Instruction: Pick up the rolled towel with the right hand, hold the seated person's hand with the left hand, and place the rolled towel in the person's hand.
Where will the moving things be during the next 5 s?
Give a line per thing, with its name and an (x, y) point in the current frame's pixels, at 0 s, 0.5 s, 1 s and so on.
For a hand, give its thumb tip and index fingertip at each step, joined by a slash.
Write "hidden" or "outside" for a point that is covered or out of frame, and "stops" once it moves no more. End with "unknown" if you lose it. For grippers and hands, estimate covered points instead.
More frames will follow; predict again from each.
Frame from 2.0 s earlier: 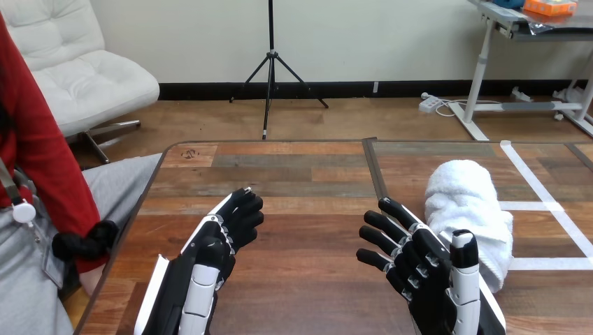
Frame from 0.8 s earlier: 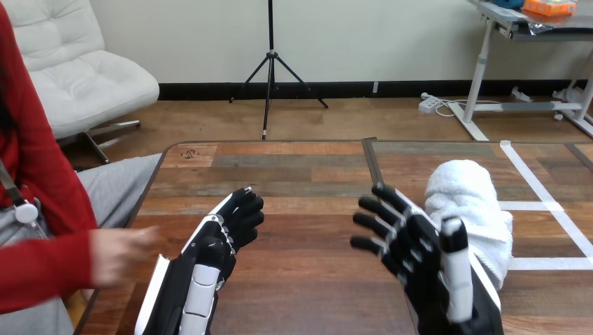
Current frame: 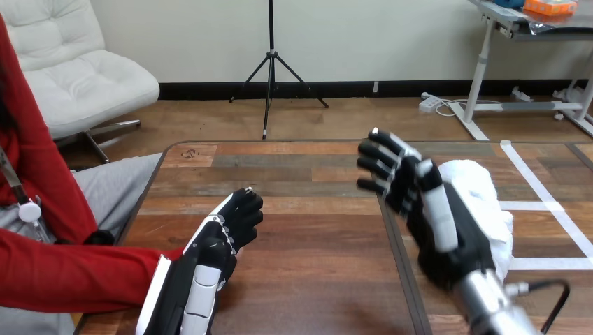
right robot hand: (425, 165)/(372, 134) (430, 129)/(391, 103) (449, 105)/(421, 83) (456, 90)/(450, 72) (456, 95)/(479, 73) (450, 113)/(491, 85) (443, 132)/(500, 97) (437, 155)/(495, 115) (432, 174)/(491, 131) (430, 193)/(489, 153) (430, 204)/(490, 168)

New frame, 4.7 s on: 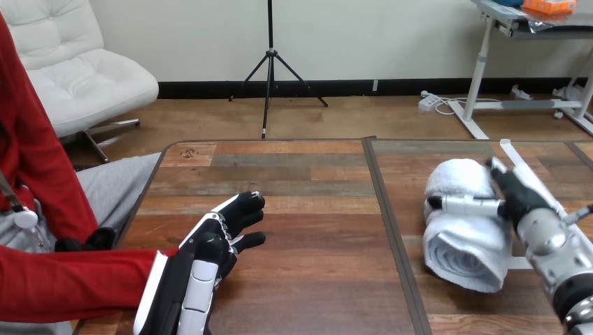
white rolled towel: (467, 225) (466, 226) (464, 227) (463, 228) (463, 229) (459, 232) (455, 234) (454, 235) (451, 233) (445, 227) (431, 207)
right robot hand: (431, 202)/(489, 163) (430, 205)/(490, 171) (428, 208)/(492, 180) (427, 208)/(491, 186) (427, 210)/(491, 188) (425, 219)/(482, 187) (424, 224)/(474, 185) (422, 225)/(473, 186) (421, 221)/(473, 187) (416, 211)/(471, 183) (403, 192)/(458, 166)

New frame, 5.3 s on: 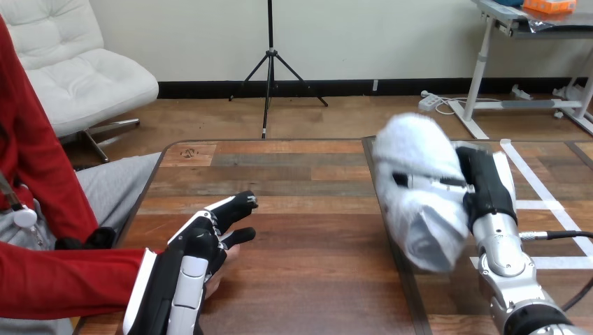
white rolled towel: (422, 191) (417, 156) (417, 130) (418, 117) (423, 106) (423, 106) (422, 108) (420, 111) stops
left robot hand: (200, 235)/(254, 199) (198, 232)/(248, 196) (204, 227)/(240, 185) (204, 218)/(222, 176) (193, 213)/(203, 171) (221, 231)/(199, 164) (236, 246)/(192, 160) (228, 252)/(184, 165) (218, 257)/(175, 171) (208, 263)/(176, 181) (201, 274)/(179, 193)
right robot hand: (396, 178)/(449, 150) (390, 150)/(446, 114) (390, 129)/(448, 83) (390, 120)/(449, 69) (395, 111)/(456, 57) (395, 112)/(456, 57) (393, 113)/(455, 58) (391, 116)/(451, 61) stops

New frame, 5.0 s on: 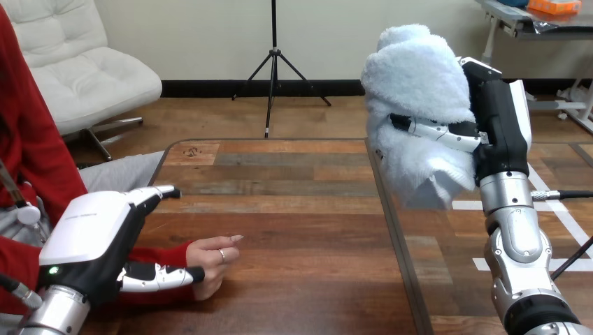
left robot hand: (201, 274)/(179, 193) (199, 288)/(181, 205) (198, 294)/(186, 211) (196, 299)/(191, 217) (191, 309)/(196, 229) (186, 314)/(197, 234) (185, 313)/(196, 235) (184, 302)/(194, 235) (186, 290)/(191, 236) (189, 291)/(189, 240) (188, 292)/(188, 242)
person's hand: (242, 238)/(237, 253) (245, 239)/(239, 254) (253, 246)/(246, 260) (261, 254)/(252, 267) (267, 261)/(256, 272) (270, 264)/(259, 275) (274, 266)/(262, 277) (277, 267)/(264, 278) (278, 268)/(265, 279) (276, 265)/(265, 277) (274, 259)/(264, 273)

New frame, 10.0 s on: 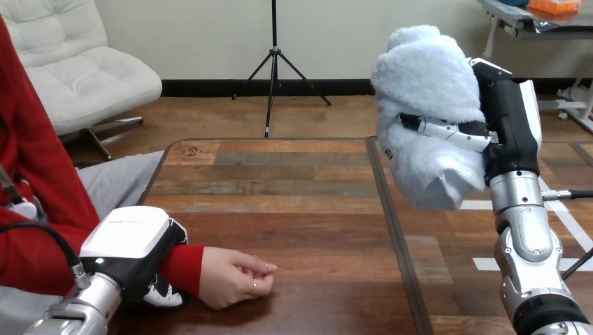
white rolled towel: (430, 117) (430, 117) (430, 117) (430, 117) (430, 117) (429, 118) (426, 120) (423, 126) (415, 131) (404, 133) (393, 136)
left robot hand: (185, 299)/(185, 246) (186, 299)/(183, 246) (186, 299)/(182, 246) (186, 299)/(179, 247) (185, 299)/(177, 248) (186, 295)/(174, 245) (187, 286)/(174, 236) (190, 277)/(176, 227) (193, 272)/(178, 221) (195, 271)/(179, 219) (197, 270)/(181, 217)
right robot hand: (402, 118)/(460, 65) (402, 118)/(460, 65) (402, 118)/(460, 65) (402, 118)/(460, 65) (401, 119)/(459, 65) (400, 120)/(458, 66) (399, 123)/(456, 69) (395, 129)/(450, 75) (388, 133)/(442, 80) (377, 136)/(430, 82) (366, 139)/(418, 84)
person's hand: (276, 267)/(272, 278) (275, 267)/(273, 277) (272, 261)/(271, 269) (272, 258)/(271, 266) (271, 254)/(270, 262) (270, 249)/(269, 256) (270, 239)/(271, 245) (273, 229)/(276, 233) (275, 224)/(281, 228) (277, 220)/(286, 230) (278, 217)/(291, 231)

